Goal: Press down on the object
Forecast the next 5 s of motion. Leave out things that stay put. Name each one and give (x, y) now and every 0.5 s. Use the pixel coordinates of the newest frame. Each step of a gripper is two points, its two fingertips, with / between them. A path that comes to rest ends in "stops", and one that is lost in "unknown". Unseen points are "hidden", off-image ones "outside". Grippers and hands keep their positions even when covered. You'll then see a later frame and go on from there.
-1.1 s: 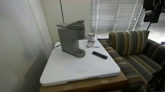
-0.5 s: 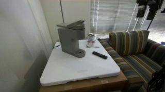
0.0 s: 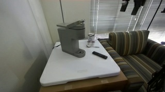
gripper: (132, 15)/(123, 12) (116, 12)/(107, 9) (112, 12)/(103, 9) (109, 6)/(99, 6) (93, 1)/(85, 1) (83, 9)/(78, 10) (81, 15)/(81, 15) (85, 18)/(85, 18) (84, 19)/(84, 19) (84, 18)/(84, 18) (83, 19)/(83, 19)

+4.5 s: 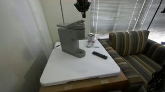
gripper: (84, 18)/(84, 18) (83, 19)/(82, 19) (82, 20)/(82, 20) (82, 21)/(82, 21) (82, 21)/(82, 21) (83, 23)/(83, 23) (83, 27)/(83, 27) (83, 27)/(83, 27) (84, 24)/(84, 24) (84, 16)/(84, 16) (85, 14)/(83, 14)

